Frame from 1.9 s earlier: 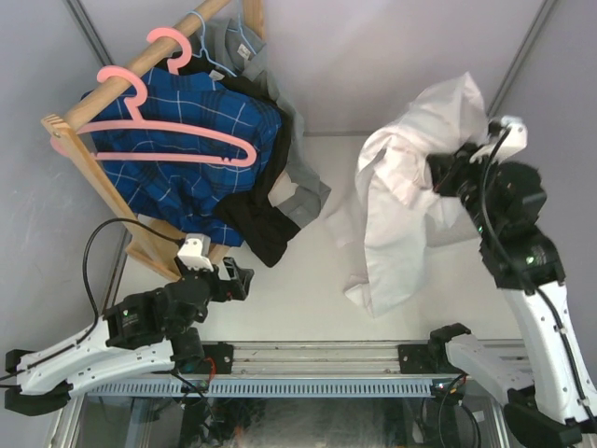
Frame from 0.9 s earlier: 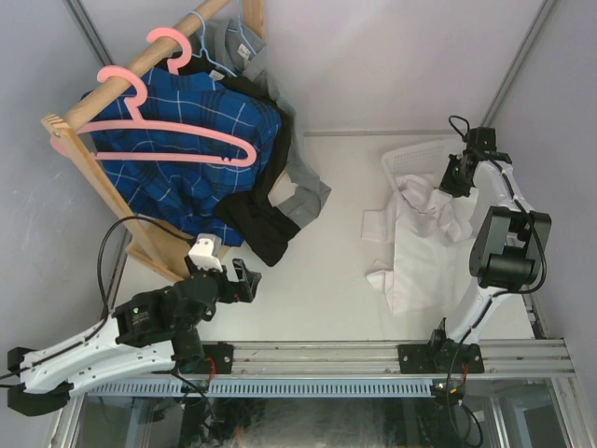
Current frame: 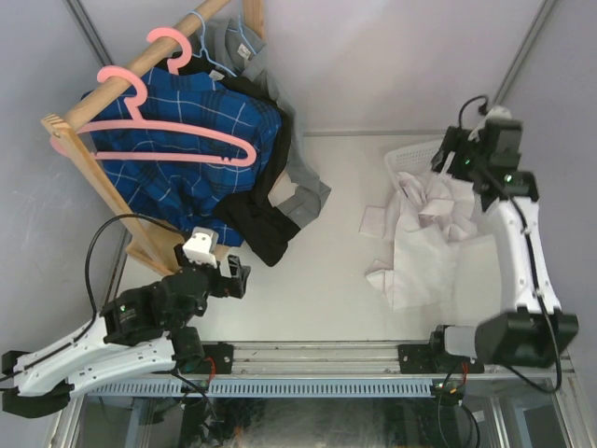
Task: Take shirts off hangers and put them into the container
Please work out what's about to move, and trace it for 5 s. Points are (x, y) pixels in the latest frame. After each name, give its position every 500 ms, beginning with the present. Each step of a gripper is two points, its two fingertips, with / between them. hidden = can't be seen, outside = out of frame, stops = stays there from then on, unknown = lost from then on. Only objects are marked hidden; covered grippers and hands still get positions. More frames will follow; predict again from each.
white shirt: (424, 235) (427, 232) (429, 230) (430, 217) (429, 201) (426, 207) (426, 205) stops
robot's left gripper: (214, 259)/(248, 267) (207, 260)/(243, 268) (194, 257)/(230, 262) (194, 257)/(230, 262) (193, 258)/(229, 262) (192, 258)/(228, 262) (190, 258)/(226, 261) (183, 257)/(218, 258) (189, 258)/(226, 261) stops
robot's right gripper: (433, 162)/(460, 168) (364, 258)/(390, 265) (378, 271)/(389, 275) (396, 233)/(396, 233) (456, 163)/(457, 163) (427, 186)/(441, 192) (373, 207)/(393, 209) (357, 231)/(376, 234) (367, 221)/(384, 225) (361, 224)/(372, 225) (370, 225)/(370, 225)

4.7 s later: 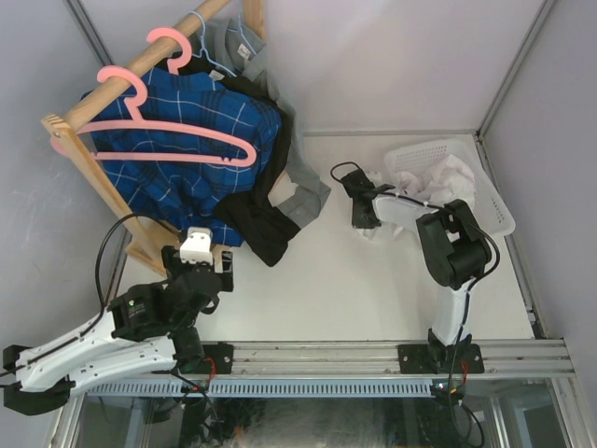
white plastic basket: (449, 195) (449, 195) (449, 195) (440, 201) stops
robot's left gripper: (191, 258)/(228, 261) (190, 258)/(226, 261) (191, 258)/(228, 261) (191, 258)/(228, 261) (190, 258)/(227, 261) (189, 258)/(226, 261) (190, 258)/(227, 261) (194, 259)/(230, 263) (196, 256)/(230, 256) (197, 251)/(231, 251) (193, 250)/(228, 249)
robot's right gripper: (364, 227)/(365, 227) (400, 181)/(400, 181) (447, 177)/(448, 178) (440, 172)/(457, 179) (424, 242)/(443, 248) (426, 226)/(427, 226) (415, 213)/(430, 218) (380, 188)/(394, 187) (324, 198)/(338, 191) (306, 165)/(321, 160) (261, 124)/(274, 120)

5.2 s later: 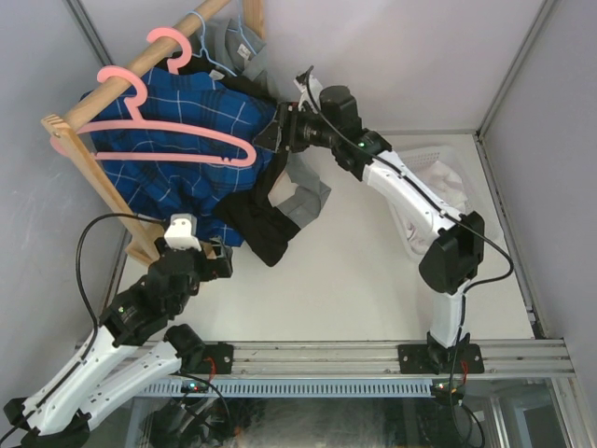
blue plaid shirt: (182, 151) (176, 156) (176, 156) (177, 159) (176, 160) (175, 161) (173, 161) (172, 162) (185, 169) (211, 180) (236, 191)
pink plastic hanger: (187, 95) (166, 108) (166, 108) (166, 111) (166, 112) (165, 113) (163, 114) (161, 115) (176, 125) (208, 140) (239, 155)
robot's right gripper: (254, 142)/(270, 140) (231, 138)/(252, 126) (236, 144)/(255, 122) (246, 115)/(262, 83) (238, 120)/(250, 95) (232, 138)/(242, 114) (221, 140)/(229, 118) (221, 145)/(227, 129) (224, 136)/(224, 135) (233, 128)/(234, 127) (288, 173)/(288, 172)

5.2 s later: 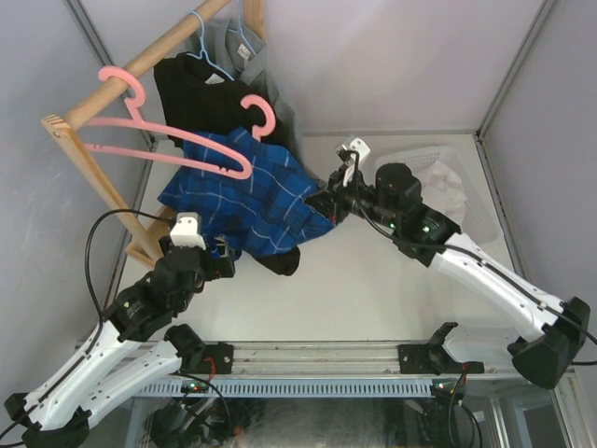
blue plaid shirt: (248, 196) (298, 203) (337, 223) (334, 246) (320, 268) (311, 283) (311, 283) (310, 285) stops
pink plastic hanger: (254, 162) (327, 177) (342, 190) (318, 216) (286, 245) (266, 263) (265, 263) (263, 267) (262, 269) (258, 271) (253, 273)
robot's left gripper: (197, 250)/(231, 250) (194, 249)/(228, 249) (191, 249)/(226, 248) (201, 249)/(230, 253) (234, 244)/(258, 249) (243, 243)/(264, 244) (245, 241)/(264, 242) (251, 248)/(256, 248) (250, 251)/(255, 252) (260, 260)/(264, 262) (249, 258)/(253, 259)
robot's right gripper: (306, 196)/(307, 196) (371, 231)/(372, 230) (429, 231)/(430, 230) (360, 285)/(360, 284) (326, 279)/(327, 279) (318, 280)/(318, 279) (317, 280)/(317, 279) (313, 284)/(314, 284) (307, 289)/(313, 273) (281, 281)/(290, 268) (279, 269)/(279, 268)

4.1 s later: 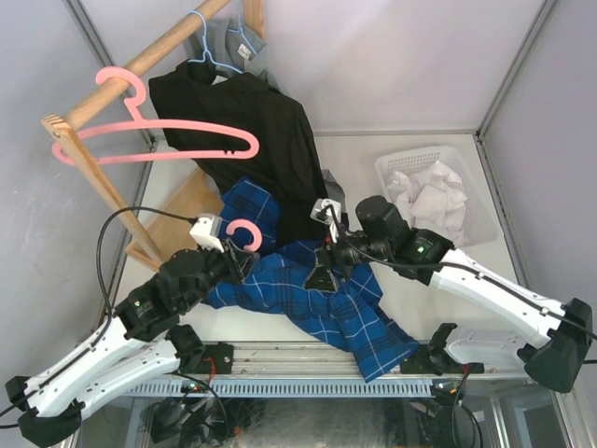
blue plaid shirt: (310, 287) (310, 288) (311, 289) (306, 294) (301, 299) (298, 303) (301, 310) stops
pink plastic hanger: (263, 270) (257, 272) (251, 273) (239, 276) (227, 279) (225, 272) (233, 269) (243, 267) (253, 265) (262, 261) (279, 257)
robot's left gripper: (252, 253)/(257, 253) (261, 261)/(265, 263) (241, 257)/(245, 257) (232, 259)/(236, 258) (212, 261)/(216, 260) (207, 257)/(211, 255) (214, 251)/(218, 251) (225, 251)/(229, 251) (207, 257)/(235, 255) (215, 273)/(242, 267) (221, 274)/(221, 274)
robot's right gripper: (303, 286)/(310, 269) (278, 279)/(283, 270) (284, 268)/(285, 267) (304, 279)/(304, 279) (308, 288)/(308, 287) (314, 308)/(316, 305) (322, 275)/(332, 253) (293, 296)/(303, 276) (309, 283)/(310, 282) (315, 277)/(316, 276) (339, 278)/(339, 277)

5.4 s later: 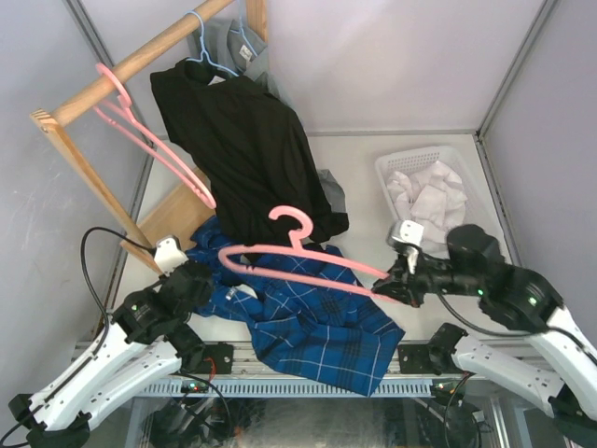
pink plastic hanger: (302, 259) (276, 215) (250, 171) (224, 127) (200, 124) (176, 121) (166, 121) stops
robot's left gripper: (203, 277)/(203, 277) (216, 270)/(216, 269) (238, 272)/(240, 272) (233, 273)/(253, 272) (221, 273)/(245, 271) (219, 274)/(245, 271) (213, 275)/(241, 271) (203, 273)/(234, 268) (186, 265)/(219, 260) stops
robot's right gripper: (372, 286)/(373, 285) (374, 256)/(374, 255) (324, 226)/(325, 225) (282, 181)/(283, 181) (232, 158)/(233, 158) (216, 165)/(217, 165) (234, 206)/(250, 188) (281, 265)/(299, 240) (259, 302)/(281, 277) (267, 309)/(289, 285) (283, 293)/(284, 292)

